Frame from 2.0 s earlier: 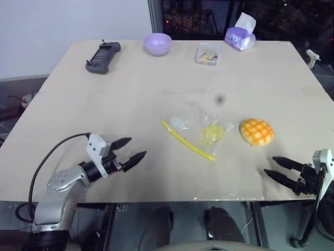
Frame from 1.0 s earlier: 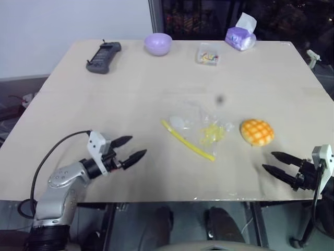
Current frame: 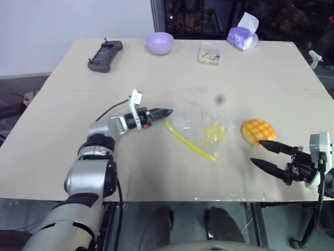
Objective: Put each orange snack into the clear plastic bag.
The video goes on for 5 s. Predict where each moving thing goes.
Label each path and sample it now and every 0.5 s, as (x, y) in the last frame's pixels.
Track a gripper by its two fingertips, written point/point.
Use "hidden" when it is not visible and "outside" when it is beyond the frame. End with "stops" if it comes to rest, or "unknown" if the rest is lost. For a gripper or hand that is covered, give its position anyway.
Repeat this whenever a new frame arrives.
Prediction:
clear plastic bag with yellow zipper: (200, 128) (204, 133) (202, 133) (194, 128) (198, 128) (201, 130) (204, 132) (207, 135) (207, 135) (200, 131) (198, 130)
left gripper: (171, 110)/(173, 111) (176, 118)/(177, 119) (170, 119)/(171, 120) (154, 110)/(155, 111) (156, 104)/(157, 105) (176, 115)/(177, 117) (178, 120)/(179, 122) (180, 125)/(181, 126) (179, 127)/(180, 128) (171, 120)/(172, 121) (169, 120)/(170, 121)
right gripper: (258, 142)/(250, 158) (260, 144)/(251, 161) (256, 142)/(247, 159) (235, 140)/(226, 157) (237, 140)/(228, 156) (248, 138)/(237, 154) (249, 136)/(238, 153) (250, 134)/(239, 151) (249, 134)/(237, 151) (236, 140)/(227, 159) (221, 141)/(215, 160)

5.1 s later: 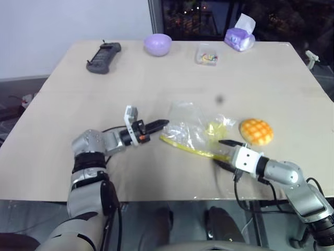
clear plastic bag with yellow zipper: (198, 130) (198, 125) (195, 121) (190, 115) (189, 105) (189, 106) (189, 107) (189, 107) (190, 107) (190, 107) (193, 108)
left gripper: (169, 120)/(170, 122) (169, 121)/(170, 122) (164, 119)/(165, 120) (171, 118)/(174, 128) (171, 112)/(174, 125) (168, 101)/(171, 114) (168, 104)/(171, 116) (169, 108)/(172, 120) (170, 109)/(172, 119) (172, 111)/(172, 114) (174, 112)/(174, 115)
right gripper: (218, 141)/(213, 159) (220, 145)/(220, 148) (219, 134)/(218, 136) (217, 122)/(217, 125) (218, 112)/(217, 115) (218, 113)/(218, 115) (219, 113)/(219, 116) (220, 113)/(219, 116) (219, 113)/(219, 116) (220, 113)/(218, 118) (219, 112)/(214, 123)

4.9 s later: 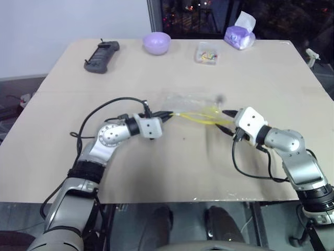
clear plastic bag with yellow zipper: (193, 108) (194, 107) (196, 106) (189, 104) (187, 101) (185, 98) (184, 97) (185, 97) (187, 97) (196, 99) (197, 104)
round orange bun: (257, 132) (257, 132) (257, 132) (257, 132) (257, 132) (257, 132) (257, 131) (258, 130) (237, 121) (216, 115) (211, 110)
left gripper: (173, 112)/(173, 115) (175, 112)/(175, 115) (180, 111)/(180, 114) (181, 109)/(181, 112) (177, 109)/(177, 112) (173, 107)/(173, 110) (170, 106)/(171, 108) (171, 105)/(173, 108) (173, 106)/(174, 109) (180, 107)/(181, 109) (186, 114)/(187, 117)
right gripper: (222, 111)/(215, 124) (209, 116)/(208, 119) (207, 114)/(206, 117) (203, 100)/(194, 120) (222, 101)/(209, 119) (247, 106)/(230, 121) (266, 120)/(247, 132) (268, 128)/(255, 134) (248, 123)/(240, 128) (226, 116)/(220, 121) (222, 110)/(216, 113)

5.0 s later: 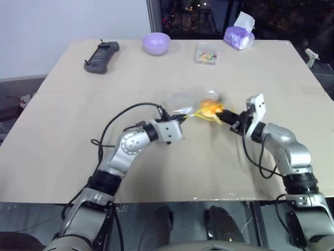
clear plastic bag with yellow zipper: (197, 104) (192, 105) (194, 106) (194, 108) (195, 107) (197, 100) (203, 89) (203, 89) (200, 100) stops
round orange bun: (211, 110) (202, 109) (202, 112) (202, 113) (204, 112) (204, 104) (201, 91) (195, 94) (194, 104) stops
left gripper: (186, 114)/(187, 117) (189, 116)/(190, 119) (189, 116)/(190, 119) (190, 117)/(190, 119) (189, 117)/(190, 119) (185, 105)/(186, 107) (179, 80)/(180, 83) (178, 73)/(180, 76) (181, 88)/(181, 91) (182, 87)/(182, 90) (183, 86)/(183, 89)
right gripper: (222, 110)/(216, 113) (217, 104)/(204, 111) (222, 109)/(209, 122) (238, 110)/(224, 127) (229, 101)/(222, 116) (230, 97)/(229, 102) (238, 79)/(235, 83) (228, 75)/(225, 85) (196, 79)/(191, 100) (193, 81)/(189, 96) (189, 83)/(188, 93)

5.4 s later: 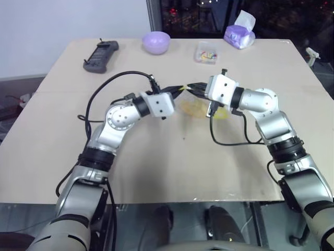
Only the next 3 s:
clear plastic bag with yellow zipper: (201, 102) (200, 102) (194, 100) (192, 98) (191, 98) (194, 111) (196, 121)
round orange bun: (194, 107) (193, 106) (188, 103) (186, 101) (183, 100) (186, 108) (189, 115)
left gripper: (184, 86)/(184, 89) (179, 85)/(179, 88) (167, 82)/(168, 86) (165, 80)/(166, 84) (164, 82)/(167, 88) (165, 114)/(172, 126) (162, 141)/(172, 156)
right gripper: (187, 85)/(186, 89) (190, 87)/(189, 92) (202, 88)/(202, 93) (214, 87)/(214, 91) (224, 84)/(221, 92) (231, 109)/(226, 125) (241, 131)/(233, 151)

